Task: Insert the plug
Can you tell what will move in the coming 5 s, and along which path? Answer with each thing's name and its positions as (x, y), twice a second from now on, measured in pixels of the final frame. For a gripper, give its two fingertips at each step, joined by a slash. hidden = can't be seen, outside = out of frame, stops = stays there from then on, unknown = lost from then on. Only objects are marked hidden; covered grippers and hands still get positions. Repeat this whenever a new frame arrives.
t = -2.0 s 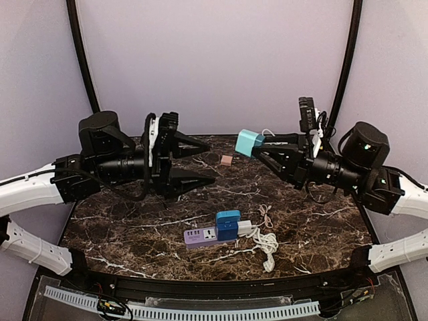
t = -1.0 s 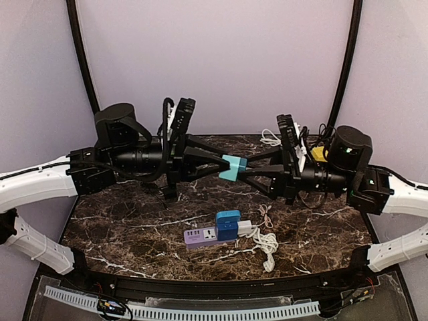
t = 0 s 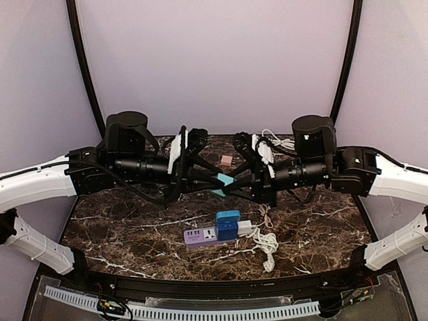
teal plug adapter: (225, 185) (228, 180) (230, 176) (231, 162) (229, 149) (245, 217) (235, 245) hidden hidden hidden hidden
light blue flat adapter: (228, 217) (228, 217) (228, 217) (228, 217) (228, 217) (228, 218) (228, 223) (228, 225) stops
robot's left gripper: (220, 173)/(220, 178) (215, 165)/(214, 181) (220, 172)/(219, 191) (224, 154)/(223, 169) (225, 154)/(225, 156) (216, 176)/(216, 176) (197, 167)/(200, 175) (176, 185)/(185, 198) (173, 190)/(184, 204) stops
robot's right gripper: (224, 189)/(226, 179) (236, 185)/(237, 175) (232, 182)/(232, 172) (235, 155)/(236, 146) (231, 157)/(232, 148) (240, 191)/(247, 163) (231, 179)/(249, 165) (234, 231)/(256, 222) (221, 263)/(252, 254) (218, 258)/(238, 253) (220, 264)/(241, 258)

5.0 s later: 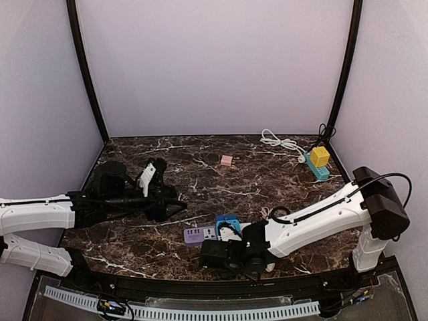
teal plug adapter: hidden (229, 256) (228, 256) (228, 256) (225, 258) (212, 257) (206, 216) (207, 192) (204, 194) (196, 201) (192, 204)
robot's left gripper: (173, 190)/(184, 204) (174, 189)/(184, 203) (177, 192)/(188, 205) (180, 193)/(190, 207) (183, 196)/(192, 210) (184, 202)/(190, 215) (197, 185)/(196, 195) (201, 188)/(201, 189) (197, 188)/(198, 190) (188, 196)/(188, 200) (188, 200)/(188, 205)
robot's right gripper: (220, 264)/(241, 258) (220, 264)/(248, 254) (215, 270)/(242, 258) (223, 264)/(241, 258) (223, 261)/(233, 257) (213, 285)/(221, 275) (205, 214)/(216, 200) (201, 204)/(211, 188) (201, 203)/(229, 172) (223, 209)/(244, 185) (203, 207)/(211, 186)

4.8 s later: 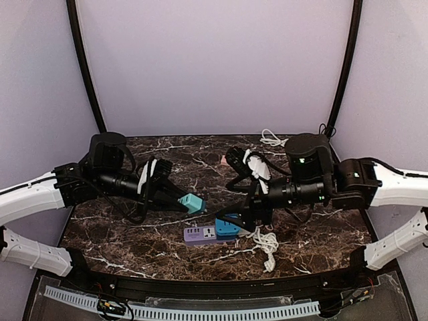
teal plug adapter: (193, 204) (192, 205) (200, 196) (208, 186) (216, 161) (216, 169) (213, 179) (209, 188) (221, 186) (255, 180) (271, 192)
robot's left gripper: (188, 198)/(187, 203) (189, 200)/(188, 205) (189, 199)/(189, 204) (191, 180)/(189, 204) (210, 155)/(207, 171) (210, 159)/(210, 164) (204, 180)/(204, 186) (202, 186)/(202, 192) (201, 186)/(201, 190) (195, 195)/(197, 220) (188, 221)/(192, 243)
robot's right gripper: (216, 214)/(227, 187) (197, 215)/(201, 196) (194, 209)/(196, 202) (210, 194)/(212, 186) (215, 170)/(216, 159) (215, 168)/(218, 154) (222, 187)/(232, 157) (205, 198)/(213, 176) (208, 191)/(210, 185) (251, 180)/(257, 176) (268, 189)/(274, 186)

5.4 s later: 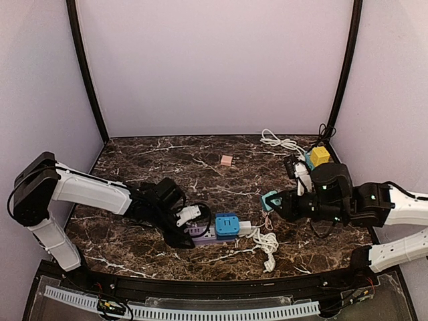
teal plug adapter: (271, 201) (263, 217) (256, 232) (253, 233) (252, 228) (254, 226) (257, 225) (260, 225) (249, 225) (239, 209) (255, 184)
purple power strip: (210, 234) (211, 240) (212, 245) (211, 245) (211, 244) (211, 243) (210, 243) (209, 242) (210, 243) (213, 243) (213, 243)
dark blue cube socket: (226, 227) (227, 229) (228, 231) (227, 230) (228, 228) (227, 227) (225, 227) (222, 226) (221, 225) (215, 222) (214, 221)
light blue flat adapter: (227, 225) (229, 228) (231, 230) (231, 228) (231, 224) (232, 224) (230, 223) (228, 223) (227, 221) (222, 215) (221, 214)
white charger: (245, 227) (245, 227) (246, 226) (245, 224) (243, 219) (241, 217) (240, 216) (238, 216) (236, 214) (221, 206) (219, 205)
bundled white power cord: (265, 247) (265, 247) (265, 247) (265, 246) (265, 243) (263, 239) (262, 237) (260, 234) (258, 230) (245, 208) (243, 205)
thin pink cable: (267, 217) (263, 215) (259, 213) (257, 210) (253, 205) (248, 202) (246, 201) (244, 201) (240, 198) (208, 195) (203, 195)
robot's left gripper: (187, 232)/(192, 245) (188, 248)/(193, 266) (202, 222)/(199, 240) (226, 209)/(214, 233) (227, 216)/(217, 235) (223, 213)/(219, 233) (213, 210)/(218, 234) (200, 196)/(203, 213) (187, 236)/(189, 245) (198, 243)/(199, 252) (195, 228)/(198, 241)
robot's right gripper: (268, 199)/(274, 197) (255, 240)/(261, 240) (249, 237)/(254, 237) (249, 229)/(254, 230) (249, 225)/(254, 225) (249, 216)/(253, 215) (256, 203)/(259, 200) (261, 219)/(265, 217) (245, 225)/(250, 224) (230, 208)/(234, 207) (254, 182)/(259, 180)

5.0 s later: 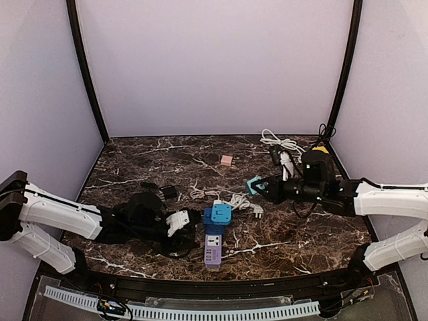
teal plug adapter: (255, 185) (252, 171) (249, 172) (252, 173) (252, 177) (244, 186) (238, 194) (236, 198) (237, 208) (238, 218) (239, 226)
robot's left gripper: (195, 232)/(197, 243) (227, 162)/(228, 185) (246, 174)/(245, 183) (248, 175)/(247, 182) (247, 175)/(247, 181) (235, 188)/(235, 194) (232, 192)/(232, 198) (230, 196)/(230, 202) (217, 183)/(216, 211) (205, 206)/(203, 227) (210, 209)/(207, 226)
robot's right gripper: (252, 185)/(257, 183) (254, 174)/(255, 165) (252, 177)/(252, 167) (255, 177)/(255, 168) (254, 179)/(254, 170) (252, 203)/(257, 168) (240, 204)/(242, 188) (234, 206)/(235, 196) (247, 224)/(247, 215) (249, 240)/(249, 233) (238, 231)/(238, 224)

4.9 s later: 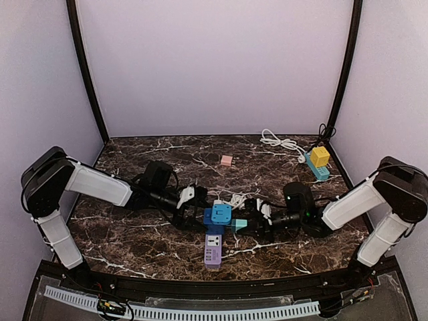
purple power strip: (213, 243) (214, 244) (215, 244) (214, 247) (214, 249) (213, 250) (213, 250) (213, 250) (213, 251) (217, 251) (220, 250)
dark blue cube socket: (214, 221) (215, 221) (216, 221) (216, 224) (215, 227) (215, 227) (215, 227) (215, 228) (216, 229) (219, 228) (222, 227)
light blue flat adapter: (221, 214) (223, 214) (224, 214) (224, 218) (223, 221) (223, 221) (223, 221) (223, 222) (224, 223) (227, 222) (230, 221)
white charger: (219, 205) (220, 205) (221, 205) (222, 208) (222, 210) (222, 210) (222, 210) (222, 210) (223, 211) (225, 210) (227, 209)
thin pink cable: (203, 195) (203, 195) (203, 195) (208, 195) (211, 196) (211, 197) (211, 197) (212, 197) (212, 197) (214, 197) (216, 197)
robot's left gripper: (209, 207)/(206, 226) (212, 211)/(210, 225) (214, 210)/(211, 227) (215, 215)/(213, 229) (213, 219)/(210, 233) (214, 219)/(210, 233) stops
robot's right gripper: (238, 231)/(238, 224) (239, 231)/(239, 225) (241, 232)/(241, 226) (241, 231)/(241, 224) (240, 238)/(241, 232) (238, 236)/(239, 230) (237, 237)/(238, 231) (236, 237)/(237, 231) (236, 240)/(237, 233) (232, 239)/(233, 232) (232, 239)/(233, 231)

